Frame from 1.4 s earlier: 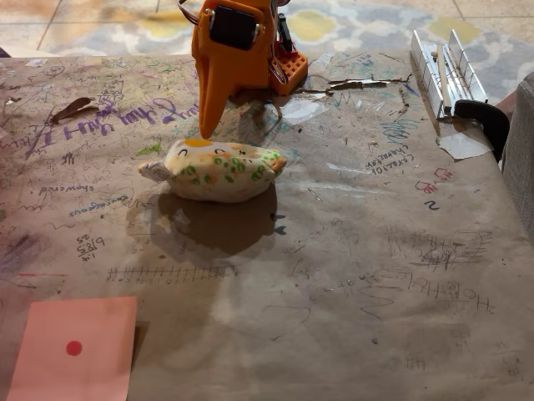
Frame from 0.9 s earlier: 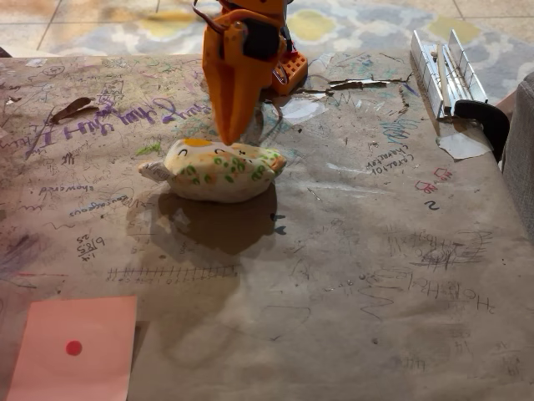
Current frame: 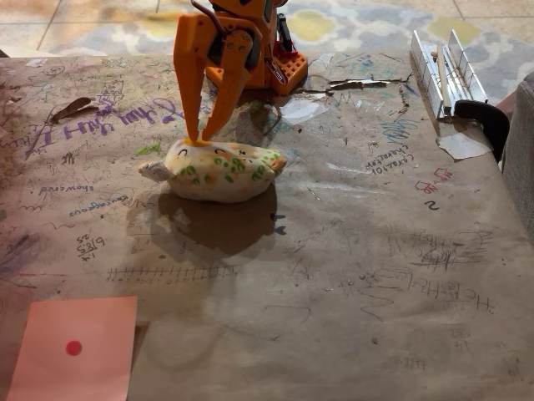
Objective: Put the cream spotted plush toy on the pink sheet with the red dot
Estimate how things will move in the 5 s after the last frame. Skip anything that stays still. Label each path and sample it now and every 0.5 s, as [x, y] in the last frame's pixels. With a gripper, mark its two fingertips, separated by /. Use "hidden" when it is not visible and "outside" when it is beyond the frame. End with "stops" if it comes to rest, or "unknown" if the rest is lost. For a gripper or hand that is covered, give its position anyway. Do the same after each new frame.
cream spotted plush toy: [220, 170] [220, 170] [220, 170] [215, 180] [195, 150] hidden hidden hidden hidden [80, 264] [84, 264]
orange robot gripper: [194, 141]/[205, 140] [209, 128]/[219, 128] [169, 147]/[256, 150] [176, 179]/[231, 192] [169, 139]/[197, 156] outside outside outside outside [133, 0]/[156, 15] [122, 55]/[146, 66]

